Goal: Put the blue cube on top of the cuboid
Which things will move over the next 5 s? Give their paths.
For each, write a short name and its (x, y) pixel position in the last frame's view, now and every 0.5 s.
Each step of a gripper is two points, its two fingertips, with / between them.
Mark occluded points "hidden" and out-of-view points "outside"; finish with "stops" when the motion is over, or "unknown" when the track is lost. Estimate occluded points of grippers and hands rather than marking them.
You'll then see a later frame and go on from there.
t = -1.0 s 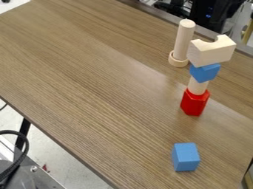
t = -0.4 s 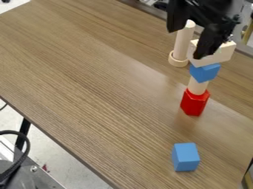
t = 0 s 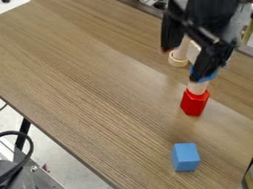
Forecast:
blue cube: (186, 157) (186, 157) (186, 157) (186, 157) (186, 157) (183, 152) (178, 143) (180, 116) (194, 71) (215, 44) (216, 29)
black robot gripper: (164, 49)/(193, 79) (160, 84)/(185, 115) (155, 119)/(177, 152) (157, 136)/(176, 173) (159, 138)/(177, 175) (163, 135)/(180, 167) (169, 129)/(183, 153) (176, 103)/(190, 123) (189, 56)/(206, 75) (210, 30)/(227, 47) (210, 17)/(227, 32)

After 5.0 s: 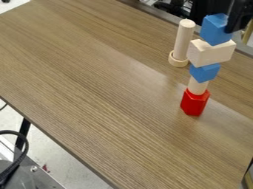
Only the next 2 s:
blue cube: (216, 29) (211, 34) stops
black robot gripper: (210, 17)/(227, 32) (201, 21)/(222, 36) outside outside outside

